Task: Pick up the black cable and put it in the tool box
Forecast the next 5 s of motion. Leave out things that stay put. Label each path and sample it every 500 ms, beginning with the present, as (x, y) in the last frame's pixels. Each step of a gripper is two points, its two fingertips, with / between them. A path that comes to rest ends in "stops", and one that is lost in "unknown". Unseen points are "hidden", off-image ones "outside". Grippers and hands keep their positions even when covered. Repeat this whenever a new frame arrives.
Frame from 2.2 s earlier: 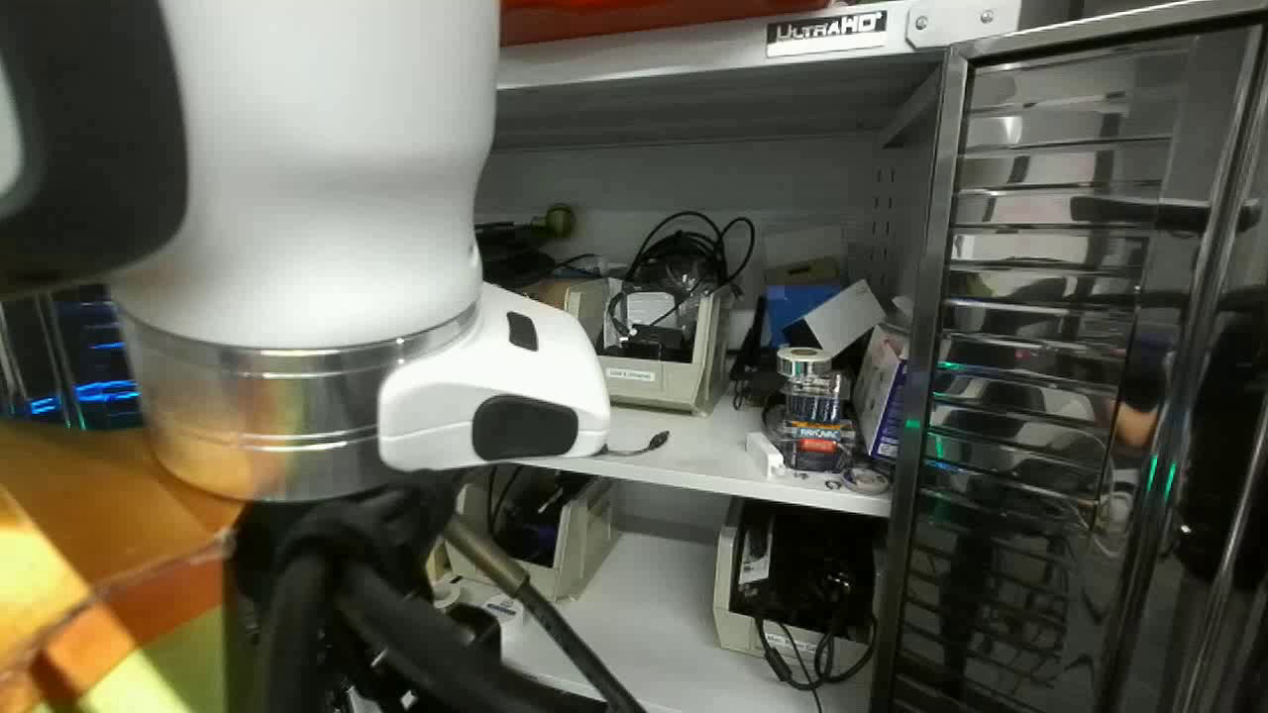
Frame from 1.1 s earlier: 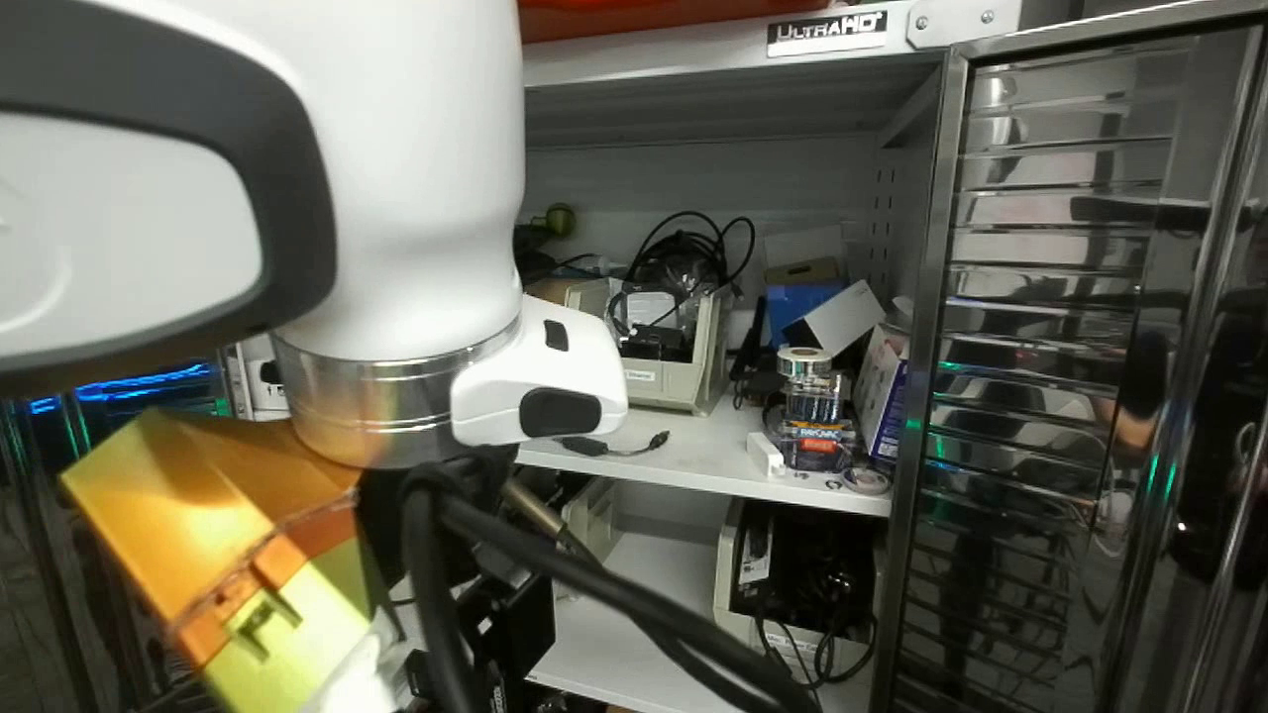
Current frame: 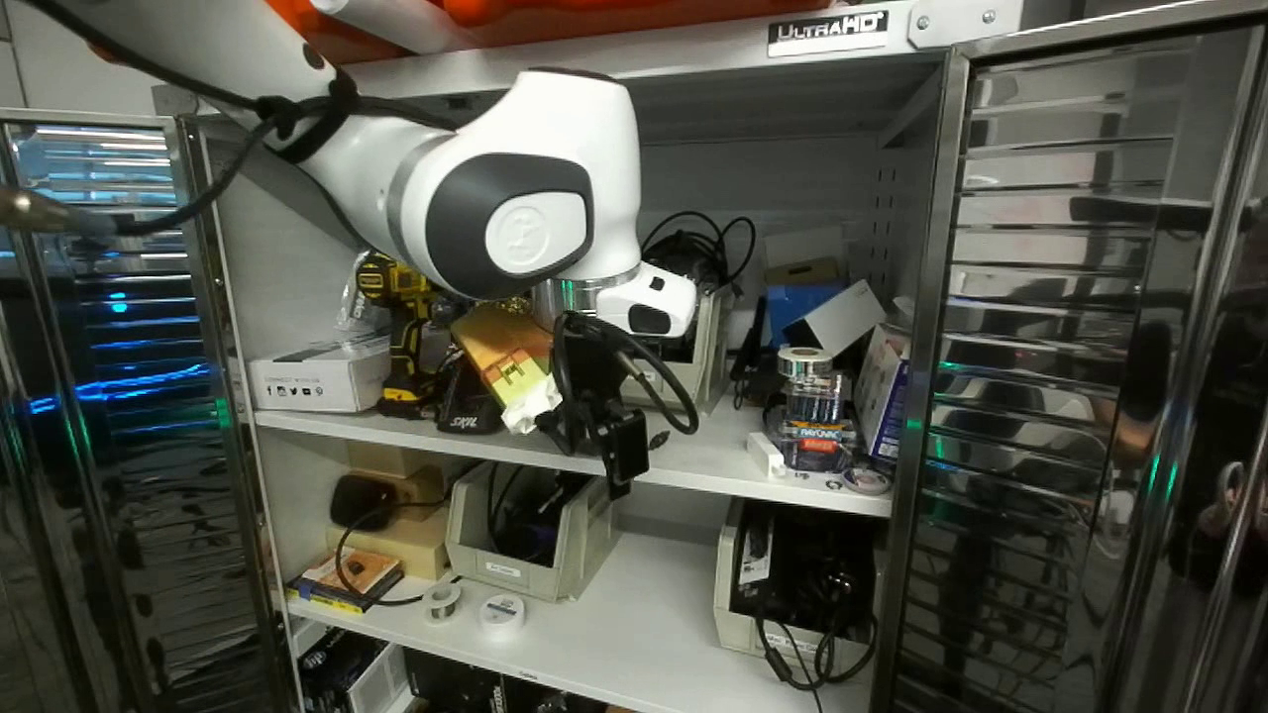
black cable: (590, 440) (590, 440) (590, 440) (590, 440) (590, 440) (590, 440) (590, 442) (553, 445) (571, 434) (597, 410) (626, 359)
gripper: (618, 495)/(577, 444) (623, 475)/(599, 426) (613, 449)/(598, 404) (596, 462)/(587, 418) (582, 467)/(575, 425) (593, 465)/(584, 426) (595, 470)/(589, 443) (595, 466)/(592, 452) (619, 443)/(614, 428) (648, 411)/(638, 394) (668, 359)/(658, 339)

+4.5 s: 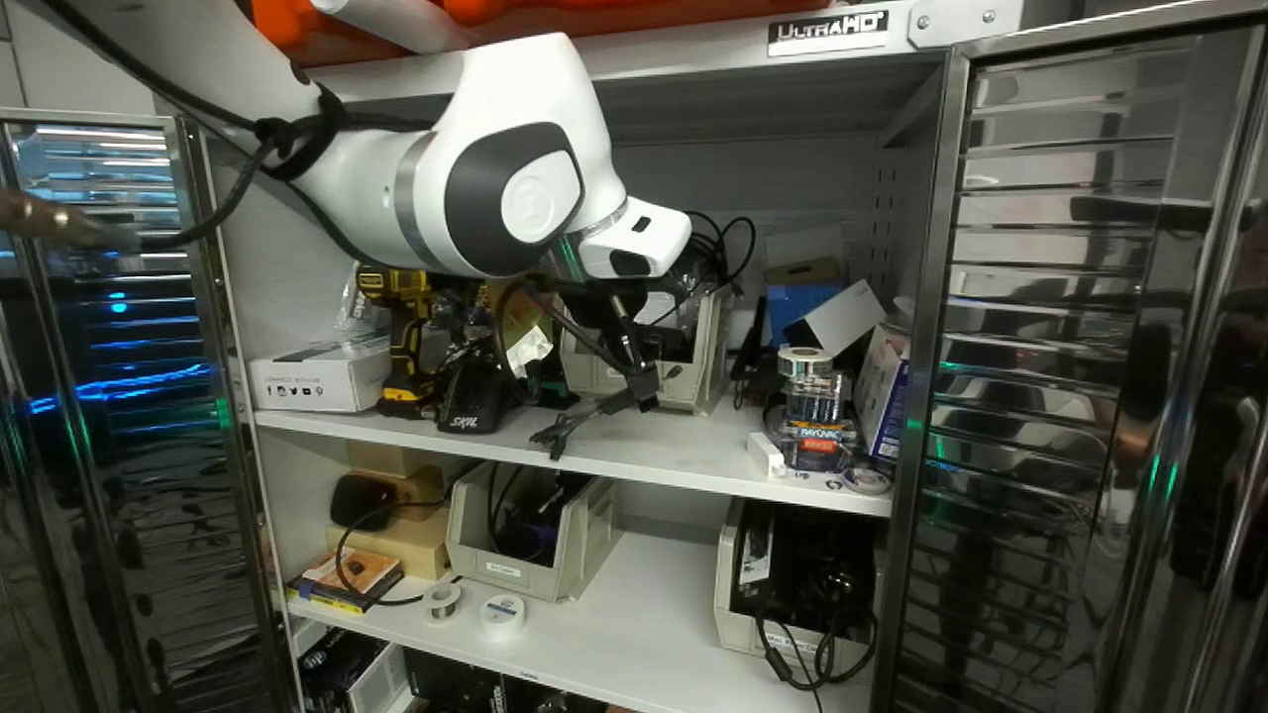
black cable: (598, 408) (628, 356) (647, 323) (649, 319) (651, 315) (651, 317) (649, 325) (647, 332) stops
gripper: (650, 408)/(640, 390) (668, 356)/(659, 336) (685, 313)/(678, 291) (677, 299)/(672, 278) (686, 297)/(679, 278) (677, 307)/(663, 271) (687, 317)/(664, 267) (646, 329)/(620, 281) (618, 354)/(588, 306) (588, 386)/(550, 334) (528, 404)/(475, 346)

